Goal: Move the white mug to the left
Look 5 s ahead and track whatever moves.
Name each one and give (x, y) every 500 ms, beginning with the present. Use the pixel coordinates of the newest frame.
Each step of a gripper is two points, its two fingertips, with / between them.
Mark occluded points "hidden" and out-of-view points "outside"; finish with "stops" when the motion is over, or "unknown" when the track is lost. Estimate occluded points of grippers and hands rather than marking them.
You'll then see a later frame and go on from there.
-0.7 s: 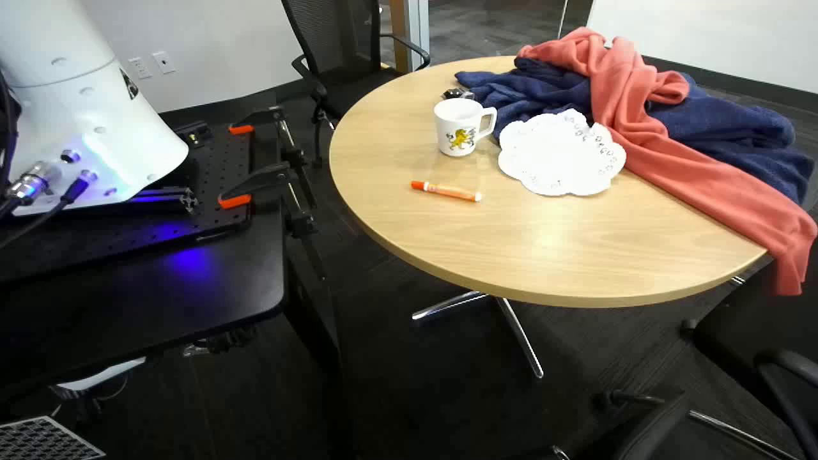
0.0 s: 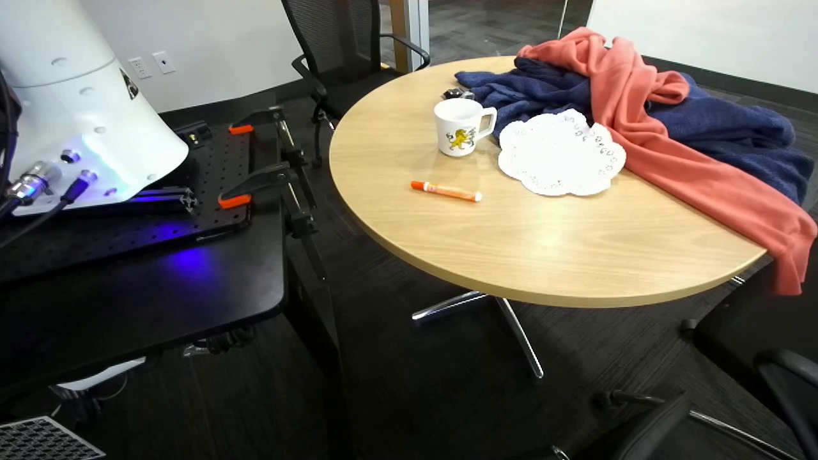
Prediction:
gripper: outside outside (470, 4)/outside (464, 68)/(445, 53) (457, 87)/(441, 71) (459, 93)/(444, 77) (465, 114)/(454, 94) (468, 130)/(458, 109) (471, 137)/(461, 117) (471, 147)/(462, 129) (471, 147)/(467, 140)

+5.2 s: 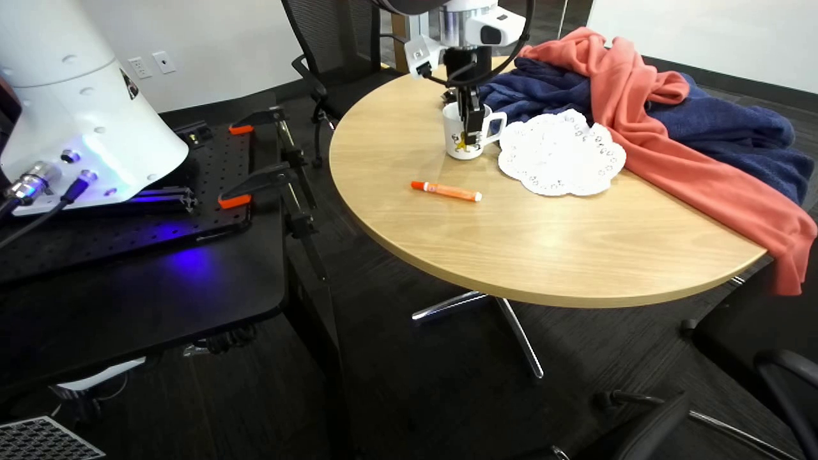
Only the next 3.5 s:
white mug with yellow lion print: (470, 130) (461, 127) (431, 116) (409, 103) (409, 100) stops
gripper: (471, 143)/(469, 141) (463, 138)/(462, 135) (435, 123)/(433, 120) (417, 111)/(414, 108) (408, 99)/(405, 97) (418, 96)/(414, 94) (421, 99)/(417, 97) (434, 94)/(417, 86)

